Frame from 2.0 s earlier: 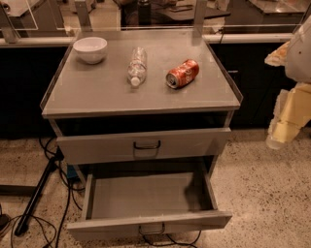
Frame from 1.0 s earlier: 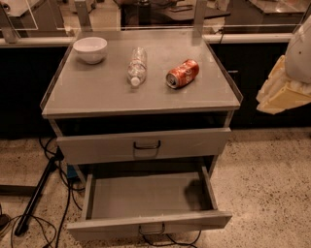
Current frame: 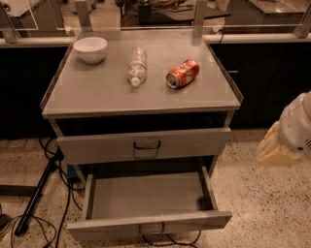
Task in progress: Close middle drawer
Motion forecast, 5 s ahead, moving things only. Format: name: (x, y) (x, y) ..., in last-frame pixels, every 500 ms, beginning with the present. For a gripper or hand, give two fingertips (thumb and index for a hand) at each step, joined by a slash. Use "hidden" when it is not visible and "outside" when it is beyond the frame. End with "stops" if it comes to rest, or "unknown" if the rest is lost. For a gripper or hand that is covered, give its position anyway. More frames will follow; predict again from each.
robot gripper: (257, 153)/(258, 160) (252, 167)/(252, 174) (243, 187)/(244, 195) (235, 206)/(236, 214) (228, 215)/(229, 222) (221, 225)/(222, 232) (205, 238)/(206, 245) (202, 241)/(203, 246) (195, 240)/(196, 245) (187, 237)/(188, 242) (184, 240)/(185, 244)

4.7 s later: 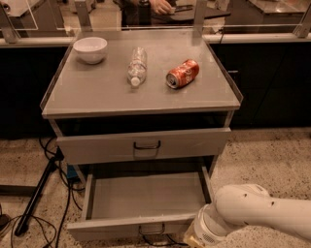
grey drawer with metal handle: (148, 203) (148, 203) (148, 203) (148, 203) (148, 203) (148, 200) (148, 197) (148, 195) (147, 190) (147, 185) (147, 183)
robot gripper: (184, 235)/(185, 241) (183, 243)/(184, 246) (177, 239)/(177, 245) (177, 237)/(177, 243) (174, 228)/(174, 234) (174, 225)/(173, 231) (174, 222)/(173, 228) (176, 217)/(172, 233) (178, 213)/(171, 236) (180, 208)/(171, 238) (177, 207)/(170, 231)
human hand: (172, 8)/(170, 13) outside outside outside outside outside (184, 4)/(181, 10) (183, 3)/(180, 10) (185, 4)/(182, 10) (187, 5)/(184, 10) (170, 5)/(167, 11)

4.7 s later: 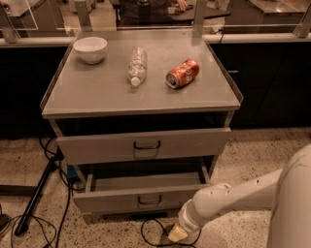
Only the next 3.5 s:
grey drawer with metal handle: (147, 183) (147, 183) (147, 183) (147, 183) (147, 179) (146, 174) (146, 169) (146, 169)
robot gripper: (181, 207)/(171, 239) (176, 208)/(170, 226) (171, 208)/(169, 214) (165, 201)/(164, 206) (167, 194)/(161, 209) (171, 188)/(159, 217) (175, 181)/(157, 225) (172, 186)/(158, 218)
human hand: (187, 5)/(184, 10) (161, 5)/(158, 11) (135, 6)/(131, 13) outside outside outside (162, 2)/(160, 6) outside

